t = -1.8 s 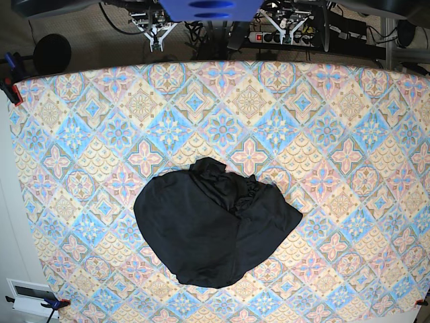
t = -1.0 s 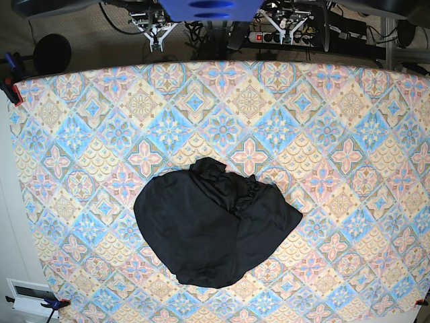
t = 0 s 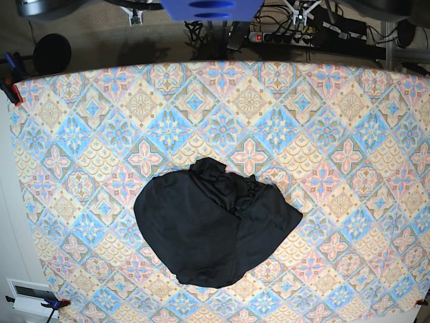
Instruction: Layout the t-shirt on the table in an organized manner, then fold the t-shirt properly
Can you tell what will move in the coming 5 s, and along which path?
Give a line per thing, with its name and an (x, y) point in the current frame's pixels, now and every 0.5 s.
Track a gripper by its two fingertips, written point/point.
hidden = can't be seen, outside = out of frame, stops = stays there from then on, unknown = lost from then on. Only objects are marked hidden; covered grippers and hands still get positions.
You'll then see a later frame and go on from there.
black t-shirt: (214, 223) (214, 223) (214, 223) (214, 223) (214, 223) (213, 223) (211, 224) (241, 219) (267, 208) (288, 199) (288, 199)
robot's left gripper: (296, 4)/(296, 4) (310, 17)/(309, 16) (315, 55)/(315, 55) (329, 119)/(328, 119) (312, 182)/(304, 182) (267, 199)/(255, 198) (268, 204)/(268, 204) (360, 232)/(359, 232) (428, 179)/(428, 180) outside/(427, 167) (378, 146)/(365, 150)
robot's right gripper: outside outside (96, 47)/(96, 47) (92, 76)/(92, 76) (103, 109)/(103, 109) (122, 109)/(122, 109) (122, 108)/(122, 108) (159, 124)/(159, 124) (178, 141)/(173, 143) (183, 144)/(175, 147) (185, 149)/(175, 154)

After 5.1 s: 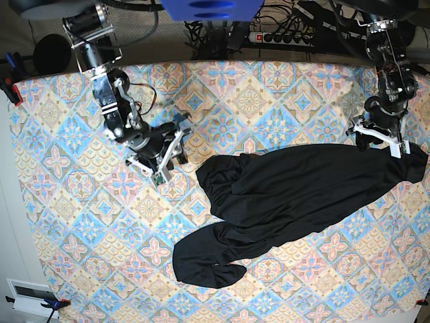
black t-shirt: (288, 199) (288, 199) (288, 199) (283, 197) (255, 189) (210, 181) (196, 177) (224, 189) (248, 199) (257, 202) (266, 206)
robot's left gripper: (372, 144)/(359, 149) (354, 138)/(341, 141) (354, 138)/(341, 142) (344, 145)/(330, 148) (326, 157)/(312, 159) (318, 163)/(303, 162) (306, 186)/(298, 186) (342, 235)/(342, 235) (401, 266)/(400, 267) (362, 234)/(343, 237) (298, 168)/(279, 169)
robot's right gripper: (184, 158)/(172, 163) (205, 161)/(191, 168) (205, 173)/(197, 176) (169, 181)/(169, 182) (72, 172)/(71, 172) (20, 165)/(19, 164) (40, 156)/(39, 156) (69, 151)/(64, 151) (97, 144)/(92, 145) (103, 143)/(98, 144) (105, 154)/(100, 155)

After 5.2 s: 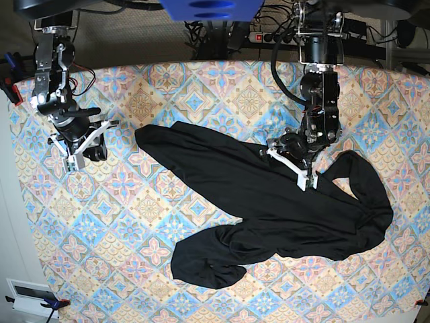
black t-shirt: (270, 207) (282, 210) (329, 211) (353, 204) (355, 201) stops
robot's left gripper: (289, 162)/(271, 165) (300, 204)/(299, 204) (420, 194)/(419, 195) outside (404, 155)/(396, 161) (382, 138)/(374, 144) (351, 193)/(342, 198) (339, 212)/(330, 216) (340, 215)/(327, 222) (323, 211)/(309, 214) (283, 211)/(282, 211)
robot's right gripper: (105, 153)/(100, 154) (105, 153)/(100, 154) (139, 172)/(134, 174) (170, 168)/(165, 171) (209, 191)/(202, 199) (249, 202)/(240, 212) (266, 193)/(254, 211) (241, 194)/(227, 211) (242, 193)/(229, 210) (242, 193)/(228, 210) (225, 205)/(209, 221)

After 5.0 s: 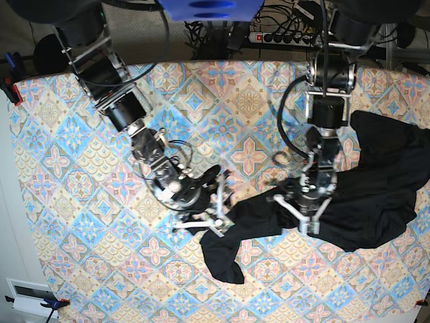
black t-shirt: (352, 200) (289, 189) (267, 184) (271, 183) (274, 183) (275, 183) (271, 182) (262, 181) (250, 175) (258, 172) (274, 173)
robot's left gripper: (283, 211)/(282, 211) (177, 159)/(176, 158) (225, 139)/(224, 138) (267, 149)/(257, 147) (266, 147)/(256, 145) (267, 147)/(256, 145) (267, 148)/(256, 145) (271, 159)/(261, 157) (282, 187)/(271, 187) (286, 188)/(275, 188) (298, 190)/(287, 190)
robot's right gripper: (225, 205)/(209, 221) (155, 216)/(137, 227) (164, 205)/(149, 219) (191, 183)/(177, 195) (200, 190)/(185, 204) (199, 189)/(184, 201) (194, 188)/(188, 192) (149, 184)/(149, 185) (115, 118)/(115, 118) (182, 91)/(182, 91) (283, 105)/(283, 105)

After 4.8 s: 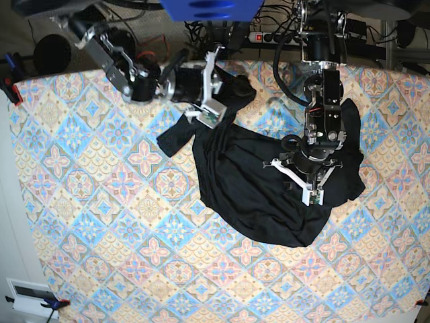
black t-shirt: (267, 172) (284, 173) (290, 171) (288, 168) (288, 166) (288, 166) (287, 166) (286, 167) (285, 168) (284, 169) (272, 172)
robot's left gripper: (292, 188)/(281, 188) (303, 189)/(292, 189) (304, 190)/(293, 190) (354, 180)/(344, 184) (350, 166)/(340, 170) (350, 166)/(340, 170) (349, 167)/(340, 170) (349, 167)/(340, 170) (345, 168)/(336, 172) stops
robot's right gripper: (247, 88)/(247, 89) (314, 143)/(314, 143) (259, 151)/(251, 162) (235, 170)/(226, 178) (226, 188)/(216, 195) (227, 183)/(213, 194) (245, 165)/(234, 180) (278, 152)/(268, 170) (272, 145)/(263, 162) (243, 156)/(242, 157) (175, 168)/(174, 168)

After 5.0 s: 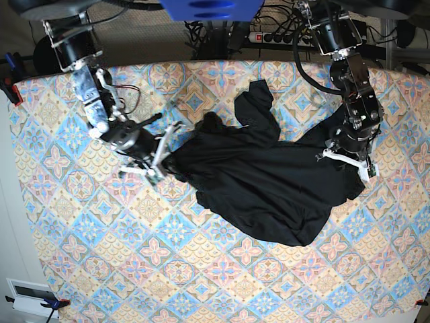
black t-shirt: (272, 172) (239, 168) (236, 168) (236, 168) (236, 168) (245, 177) (256, 188) stops
robot's left gripper: (344, 166)/(335, 169) (345, 167)/(336, 171) (354, 197)/(344, 200) (307, 224)/(292, 226) (286, 214)/(275, 212) (313, 279)/(312, 279) outside (349, 238)/(337, 238) (346, 187)/(334, 189) (331, 172)/(319, 174) (328, 169)/(316, 172)
robot's right gripper: (175, 168)/(174, 168) (107, 134)/(106, 134) (98, 139)/(88, 141) (126, 135)/(116, 138) (126, 140)/(116, 143) (126, 139)/(116, 142) (127, 139)/(116, 142) (146, 172)/(136, 176) (159, 224)/(149, 228) (172, 213)/(157, 220) (181, 205)/(166, 211)

